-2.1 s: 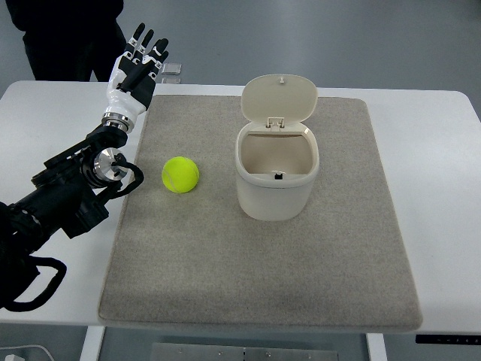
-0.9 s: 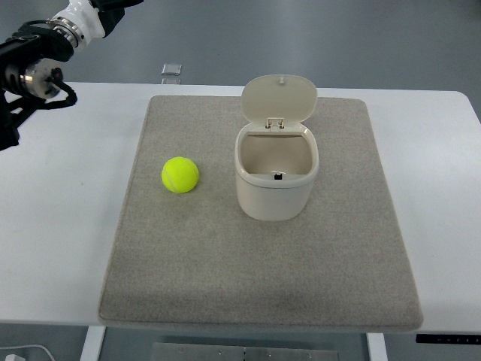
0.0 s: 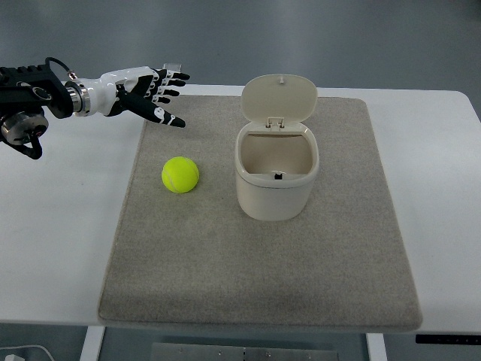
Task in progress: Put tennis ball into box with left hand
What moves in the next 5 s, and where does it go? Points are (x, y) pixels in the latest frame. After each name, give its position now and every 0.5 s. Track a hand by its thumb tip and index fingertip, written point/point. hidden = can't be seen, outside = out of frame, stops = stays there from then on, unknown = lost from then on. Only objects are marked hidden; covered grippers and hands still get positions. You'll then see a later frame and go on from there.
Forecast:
yellow tennis ball: (180, 174) (180, 174) (180, 174) (180, 174) (180, 174) (180, 174) (180, 174) (181, 174) (181, 174) (186, 151) (194, 117)
black and white robot hand: (184, 125)/(189, 77) (180, 158)/(195, 108) (165, 177)/(192, 125) (168, 185)/(199, 135) (170, 192)/(204, 144) (171, 197)/(204, 150) (173, 202)/(206, 156) (178, 201)/(207, 162) (184, 195)/(206, 170) (195, 169)/(208, 149) (206, 133)/(216, 111)

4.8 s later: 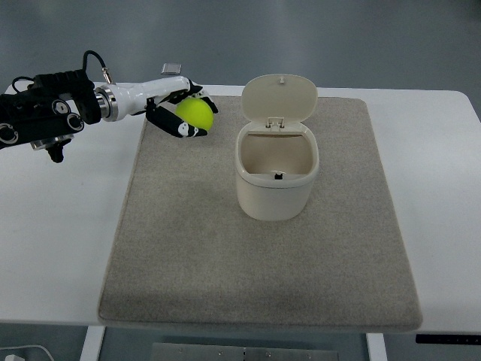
yellow tennis ball: (194, 117) hidden hidden hidden (328, 89) (302, 121) (281, 142) (274, 144) (256, 160) (258, 165) (258, 165)
black and white robot hand: (206, 133)/(216, 111) outside outside outside (342, 104)/(365, 73) (315, 138)/(334, 112) (293, 158)/(310, 136) (287, 158)/(303, 137) (286, 168)/(310, 122) (334, 69)/(359, 7) (224, 27)/(218, 2)

